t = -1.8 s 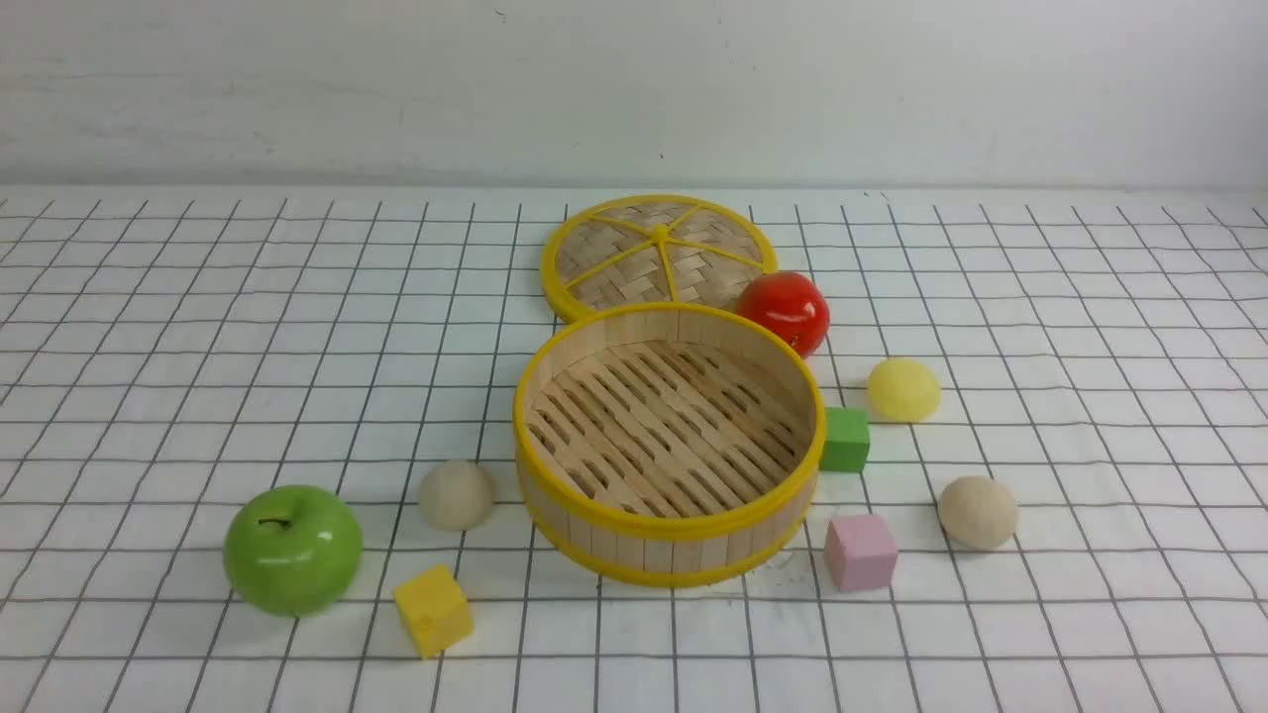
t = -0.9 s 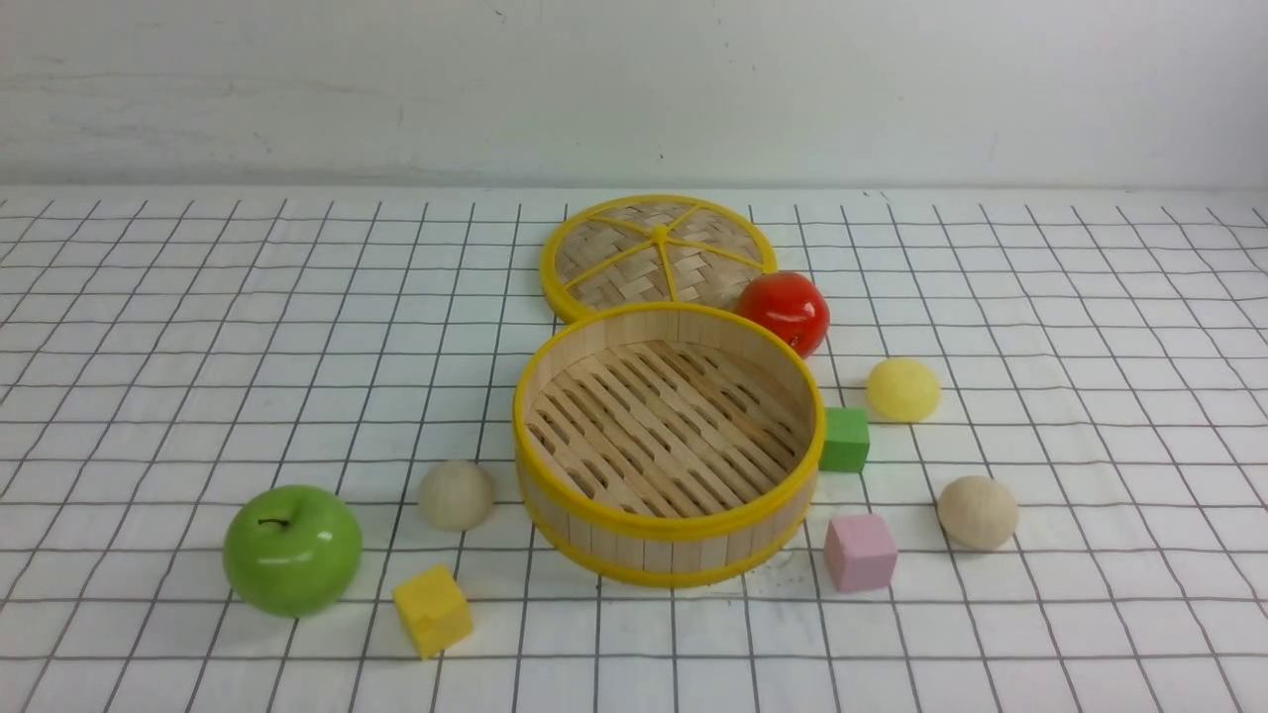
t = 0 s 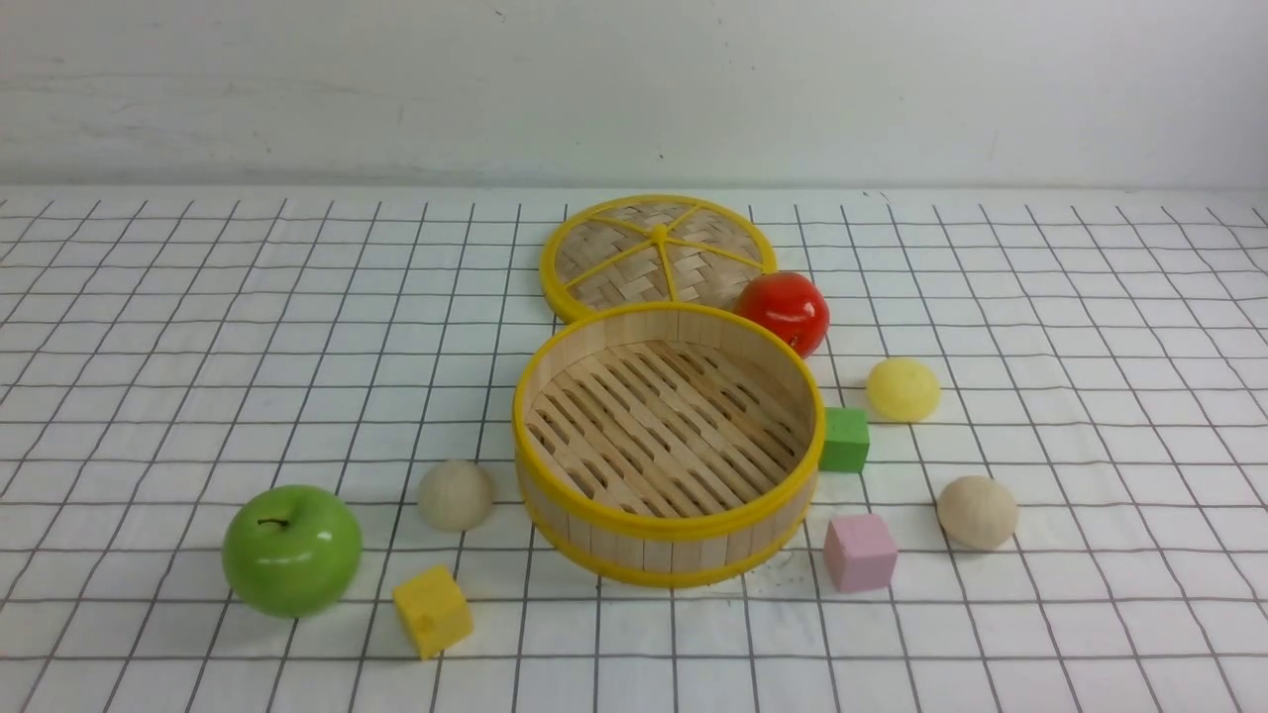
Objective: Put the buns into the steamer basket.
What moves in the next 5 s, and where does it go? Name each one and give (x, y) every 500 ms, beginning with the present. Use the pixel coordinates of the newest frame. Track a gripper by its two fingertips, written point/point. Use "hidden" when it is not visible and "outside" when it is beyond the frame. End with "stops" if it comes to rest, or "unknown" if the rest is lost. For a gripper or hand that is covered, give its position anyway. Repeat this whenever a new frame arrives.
white bun: (456, 495) (456, 495) (456, 495) (456, 495) (459, 495) (503, 462) (573, 406) (597, 408) (596, 424) stops
robot's left gripper: outside (84, 361)/(130, 338) (318, 433)/(356, 418) (419, 427)/(455, 427) (438, 487)/(473, 490) (450, 478)/(451, 478) (562, 302)/(562, 302) (591, 410)/(604, 407) (493, 324)/(553, 320) (133, 20)/(198, 11) outside

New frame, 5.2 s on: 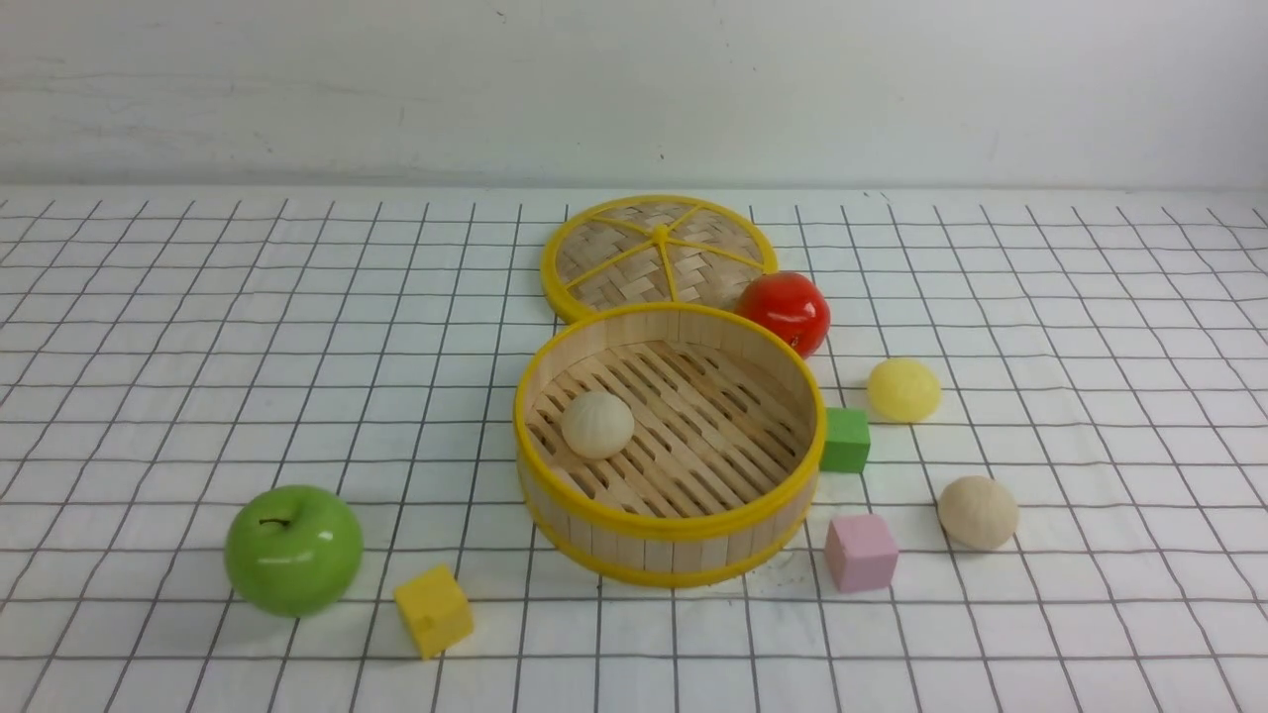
robot's right gripper: outside outside outside outside outside outside outside outside outside (1121, 333)/(1169, 330) (982, 434)/(1023, 436)

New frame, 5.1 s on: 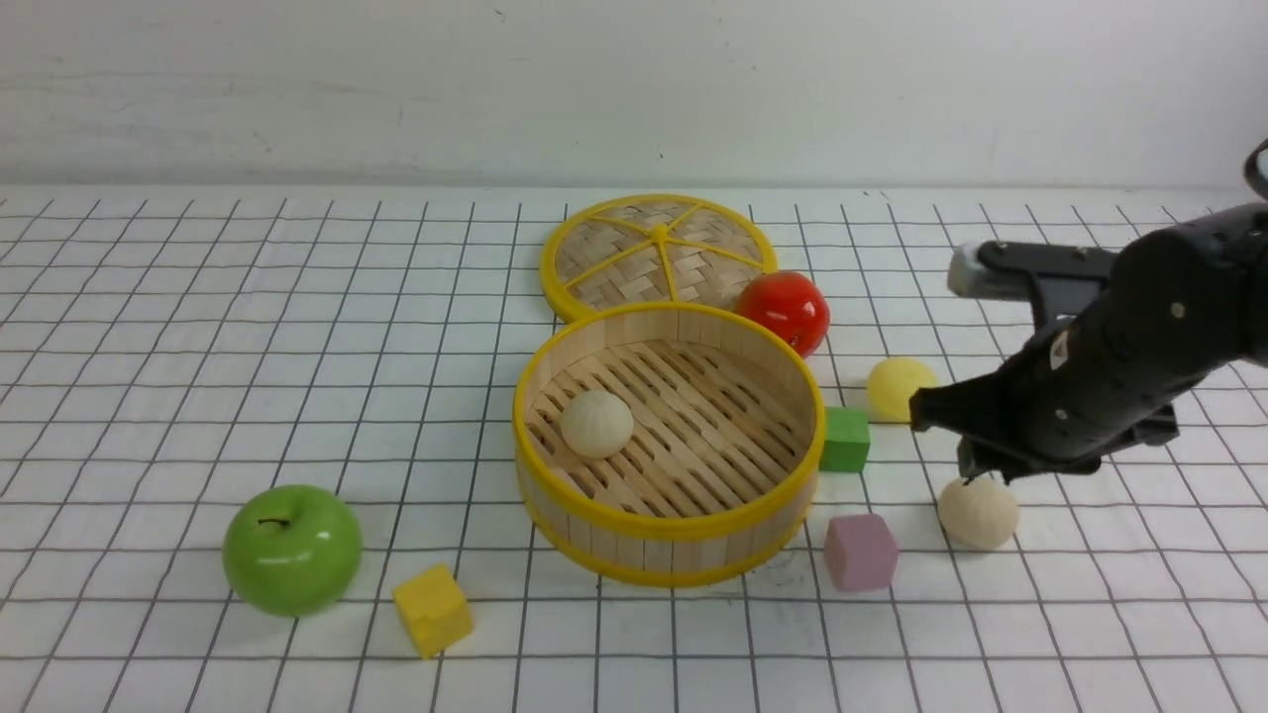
white bun: (977, 511) (963, 487) (918, 422) (859, 383) (746, 445) (706, 467) stops
yellow bun: (903, 390) (903, 390) (903, 390) (903, 390) hidden (903, 390) (903, 390) (903, 391) (899, 368) (888, 309) (739, 378)
robot's right gripper: (959, 462)/(998, 463) (947, 493)/(983, 488) (976, 478)/(979, 478) (817, 352)/(820, 351) (709, 441)/(736, 427) (775, 310)/(851, 299) (920, 354)/(980, 362) (904, 342)/(954, 346) (894, 382)/(925, 384) (890, 289)/(893, 290) (736, 357)/(742, 357)

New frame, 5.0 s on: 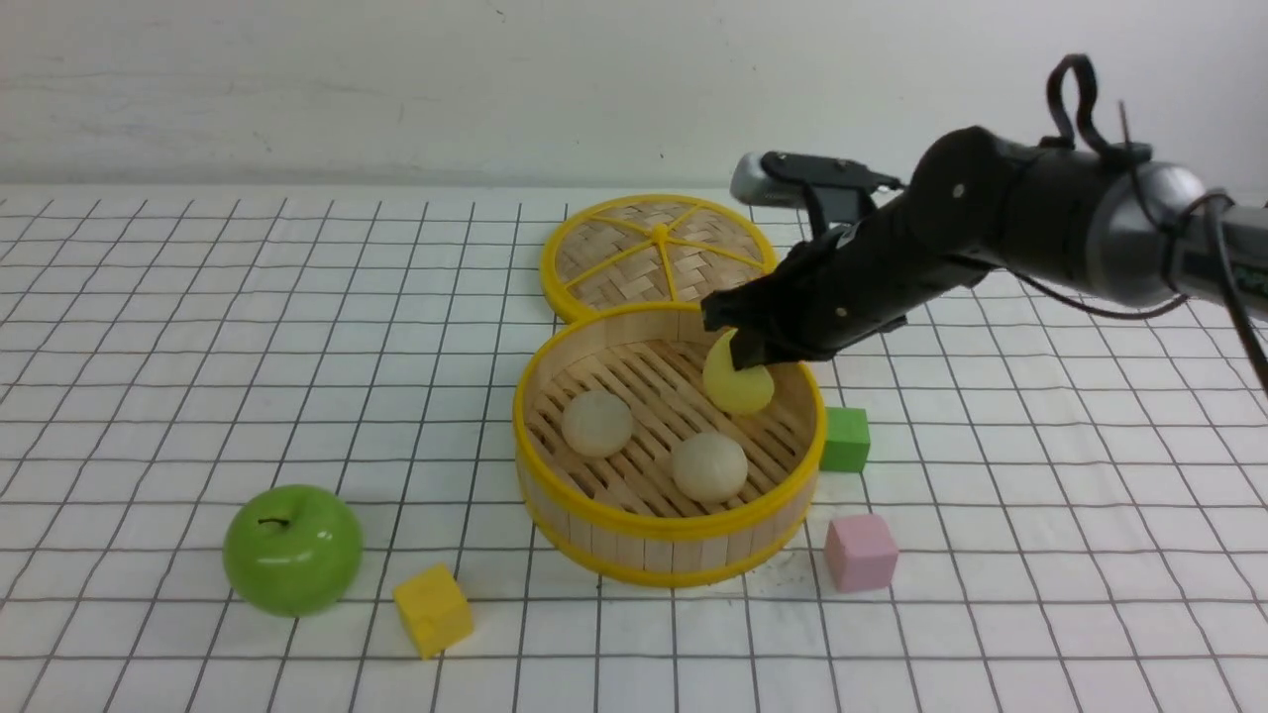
robot's right gripper: (739, 353)/(743, 352) (739, 372)/(797, 362) (1089, 208)/(1144, 199) (1232, 137)/(1232, 137) outside outside outside outside stops

